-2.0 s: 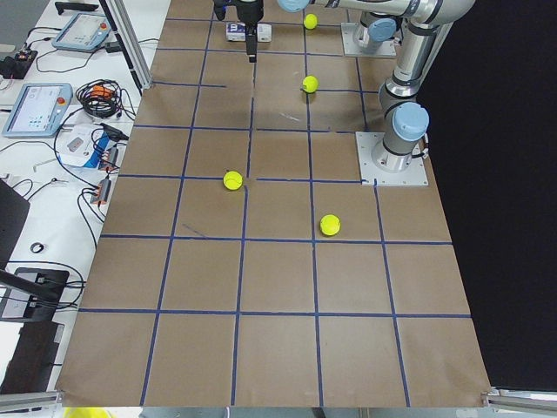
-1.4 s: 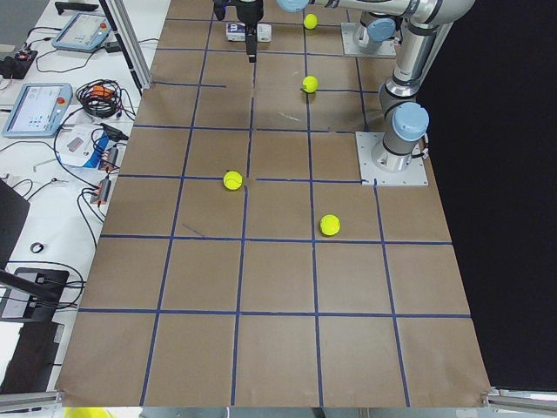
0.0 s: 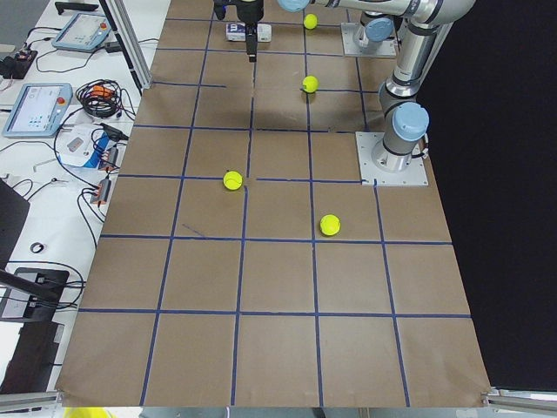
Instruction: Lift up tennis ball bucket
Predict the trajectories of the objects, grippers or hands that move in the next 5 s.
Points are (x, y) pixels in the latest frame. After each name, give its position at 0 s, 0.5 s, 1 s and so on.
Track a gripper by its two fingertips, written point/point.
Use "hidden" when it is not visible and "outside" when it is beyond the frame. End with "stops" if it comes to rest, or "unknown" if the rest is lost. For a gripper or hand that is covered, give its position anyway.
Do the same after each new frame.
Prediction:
white tennis ball can: (249, 32) (249, 33) (249, 33) (249, 33) (242, 36) (234, 39) (227, 44) (226, 69) (226, 76) (227, 80) (229, 84)
robot's left gripper: (253, 61)/(254, 42) (253, 61)/(254, 42) (253, 61)/(254, 42) (252, 60)/(253, 41) (251, 59)/(252, 40) (251, 59)/(252, 40) (251, 59)/(252, 40) (251, 59)/(252, 40) (251, 59)/(252, 40) (250, 59)/(250, 40) (245, 69)/(247, 49)
robot's right gripper: (247, 12)/outside (247, 29)/(248, 18) (246, 38)/(247, 26) (247, 39)/(247, 29) (245, 36)/(245, 29) (237, 40)/(233, 34) (232, 55)/(223, 49) (232, 74)/(221, 69) (234, 78)/(221, 74) (236, 80)/(218, 74) (231, 74)/(213, 67)

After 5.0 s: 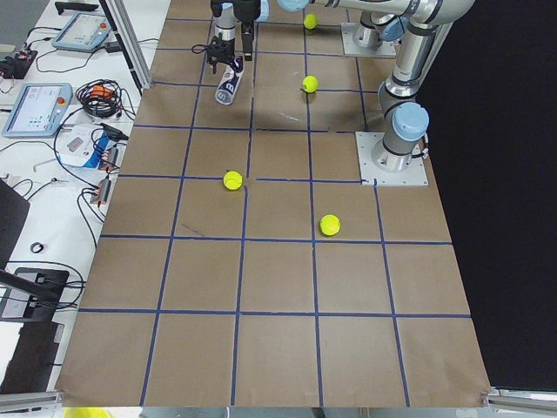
white tennis ball can: (229, 84) (229, 84) (229, 84) (229, 84) hidden hidden hidden hidden (219, 58) (218, 70) (216, 81)
robot's left gripper: (246, 68)/(247, 48) (235, 79)/(236, 57) (228, 89)/(226, 66) (226, 92)/(225, 70) (227, 98)/(227, 77) (228, 93)/(228, 72) (231, 78)/(230, 63) (228, 55)/(228, 54) (219, 47)/(219, 45) (217, 54)/(217, 53) (222, 63)/(223, 62)
robot's right gripper: (232, 76)/(213, 69) (223, 46)/(210, 35) (235, 8)/outside outside outside stops

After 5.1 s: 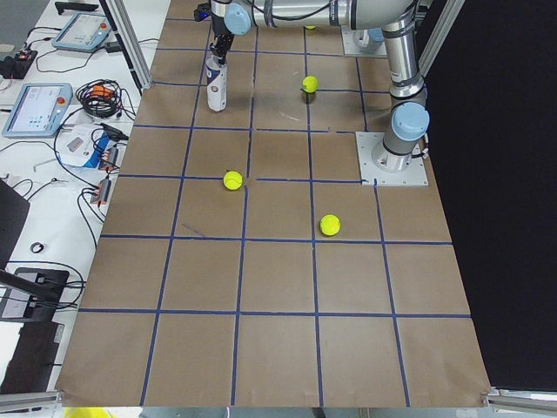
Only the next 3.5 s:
white tennis ball can: (216, 84) (215, 87) (213, 90) (212, 93) stops
robot's left gripper: (223, 64)/(223, 63) (222, 67)/(227, 62) (222, 58)/(234, 47) (235, 50)/(246, 38) (248, 55)/(253, 38) stops

